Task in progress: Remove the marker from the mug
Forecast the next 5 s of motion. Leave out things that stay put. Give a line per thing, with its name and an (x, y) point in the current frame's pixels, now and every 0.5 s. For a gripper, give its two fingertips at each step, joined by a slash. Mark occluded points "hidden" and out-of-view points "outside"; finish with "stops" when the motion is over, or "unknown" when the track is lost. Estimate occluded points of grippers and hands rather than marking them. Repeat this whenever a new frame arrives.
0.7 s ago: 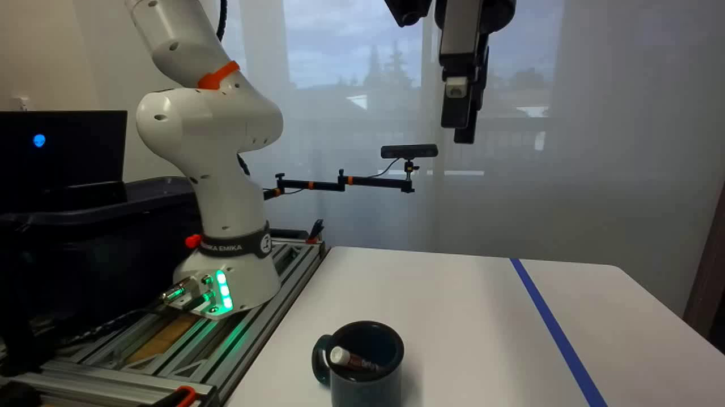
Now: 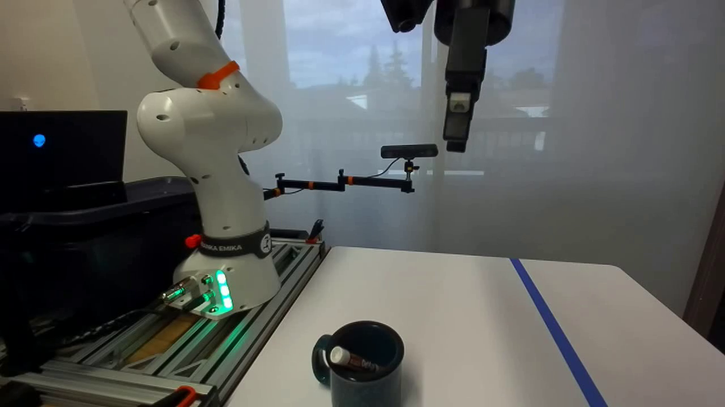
Expo marker with red cap: (365, 365) (365, 365) (365, 365) (365, 365) (365, 365) (365, 365) (365, 365) (365, 365) (366, 355) (340, 329) (361, 345)
gripper: (455, 142)/(454, 153) (405, 223)/(391, 208) (366, 286)/(341, 254) (367, 297)/(341, 262) (382, 327)/(352, 288) (374, 344)/(356, 318) (361, 360)/(349, 341) (350, 371)/(343, 358) (355, 362)/(348, 351) (319, 330)/(314, 319) (311, 327)/(310, 316)

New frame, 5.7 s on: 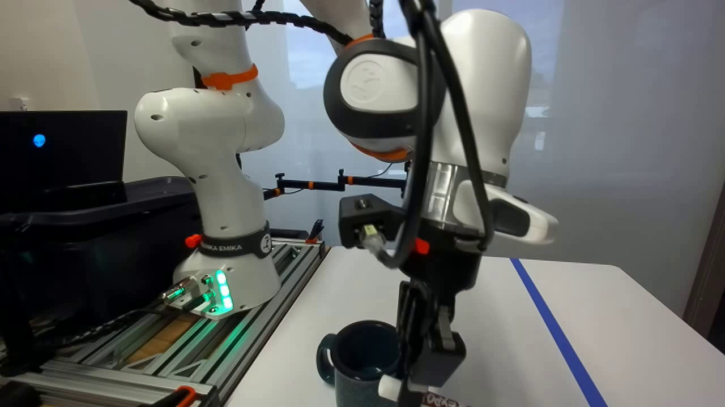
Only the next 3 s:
gripper: outside/(403, 393) outside outside outside (512, 399)/(468, 338) (472, 287)/(459, 250) (455, 269)/(452, 237)

